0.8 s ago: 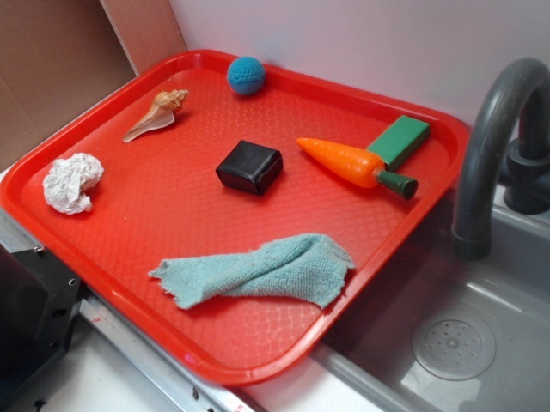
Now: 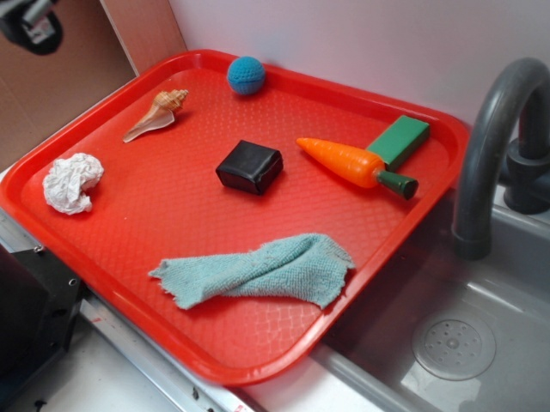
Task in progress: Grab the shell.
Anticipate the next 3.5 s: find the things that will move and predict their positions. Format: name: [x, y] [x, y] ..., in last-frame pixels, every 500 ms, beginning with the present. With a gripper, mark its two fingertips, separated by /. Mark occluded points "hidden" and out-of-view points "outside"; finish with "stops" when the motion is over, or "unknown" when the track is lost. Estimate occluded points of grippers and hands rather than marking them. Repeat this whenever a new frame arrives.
orange spiral seashell: [159, 113] [159, 113] [159, 113] [159, 113] [161, 114] [159, 116] [137, 71] [117, 21]
robot's right gripper: [2, 21]/[45, 40] [91, 45]/[127, 65] [137, 69]/[168, 89] [157, 100]/[185, 122] [160, 113]/[189, 135] [163, 119]/[185, 136] [138, 73]/[168, 86] [109, 2]/[143, 7]

